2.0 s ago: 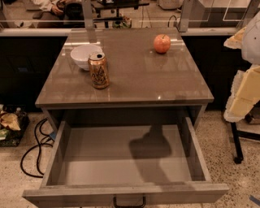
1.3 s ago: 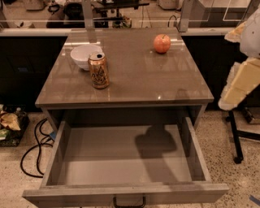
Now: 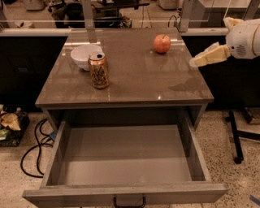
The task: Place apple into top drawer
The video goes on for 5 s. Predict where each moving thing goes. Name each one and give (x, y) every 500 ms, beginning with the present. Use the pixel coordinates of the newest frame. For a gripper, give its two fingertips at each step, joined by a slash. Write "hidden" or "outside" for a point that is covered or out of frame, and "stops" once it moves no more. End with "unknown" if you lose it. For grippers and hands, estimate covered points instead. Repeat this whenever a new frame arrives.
robot gripper with yellow fingers: (191, 63)/(225, 20) (184, 54)/(224, 17) (182, 52)/(223, 18) (177, 48)/(216, 21) (172, 43)/(210, 23) (167, 39)/(201, 27) (160, 39)/(189, 30) (154, 44)/(178, 34) (152, 46)/(169, 36) (152, 46)/(162, 38) (151, 47)/(159, 39)

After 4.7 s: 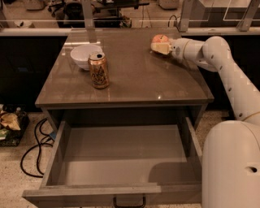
red apple: (160, 44) (159, 44) (158, 44) (160, 42) (165, 38) (170, 40) (169, 48) (166, 61) (162, 76) (163, 84) (162, 86)
robot gripper with yellow fingers: (152, 47)/(159, 39) (151, 47)/(158, 39) (150, 47)/(157, 39) (152, 45)/(159, 37) (156, 41)/(164, 32) (161, 45)/(170, 33) (160, 56)/(169, 41) (156, 70)/(167, 53) (152, 86)/(164, 66) (154, 96)/(165, 74) (152, 97)/(164, 75)

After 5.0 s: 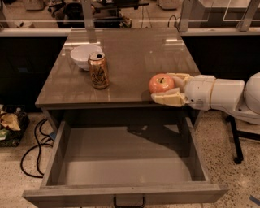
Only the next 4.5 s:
red apple: (162, 86) (157, 103) (153, 121) (152, 128) (152, 136) (150, 142) (146, 144) (143, 145) stops
robot gripper with yellow fingers: (152, 97)/(164, 75) (149, 115)/(159, 92) (145, 133)/(154, 108) (146, 141)/(153, 117) (146, 148)/(152, 125) (145, 154)/(150, 131) (142, 155)/(146, 133) (139, 156)/(143, 134) stops

